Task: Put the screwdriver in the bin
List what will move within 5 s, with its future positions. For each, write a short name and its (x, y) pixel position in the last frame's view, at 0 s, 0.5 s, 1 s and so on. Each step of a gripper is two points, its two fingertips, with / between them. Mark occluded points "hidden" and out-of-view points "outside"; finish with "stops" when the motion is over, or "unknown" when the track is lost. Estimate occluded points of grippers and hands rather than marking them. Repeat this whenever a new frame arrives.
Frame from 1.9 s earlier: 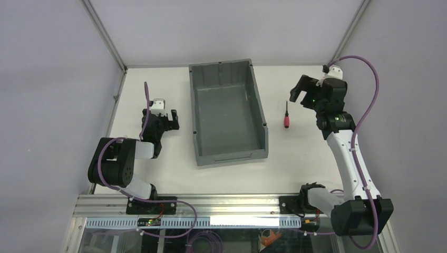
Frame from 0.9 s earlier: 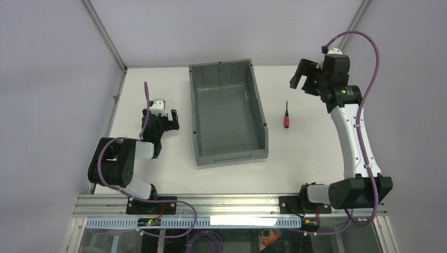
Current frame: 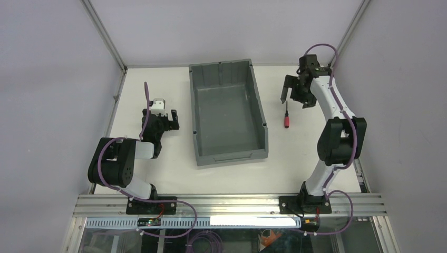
red-handled screwdriver: (286, 115) (286, 115) (287, 115) (288, 115) (290, 100) (287, 78) (260, 72) (237, 84) (228, 102) (226, 113) (227, 115)
right gripper: (282, 103)/(305, 108) (281, 116)/(298, 120) (283, 121)/(292, 122) (285, 122)/(291, 122) (288, 107)/(294, 108) (283, 86)/(291, 87) (258, 81)/(266, 82) (235, 93)/(242, 93) (225, 109)/(233, 109) (224, 119)/(230, 119) (224, 122)/(231, 121)

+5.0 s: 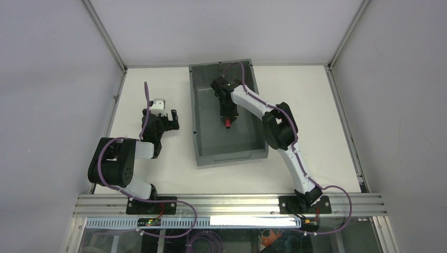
right gripper: (224, 122)/(231, 121) (222, 122)/(233, 121) (218, 113)/(237, 113) (227, 91)/(251, 92) (243, 82)/(270, 85) (262, 95)/(288, 98) (281, 108)/(306, 112) (284, 120)/(309, 124) (284, 124)/(309, 127) stops

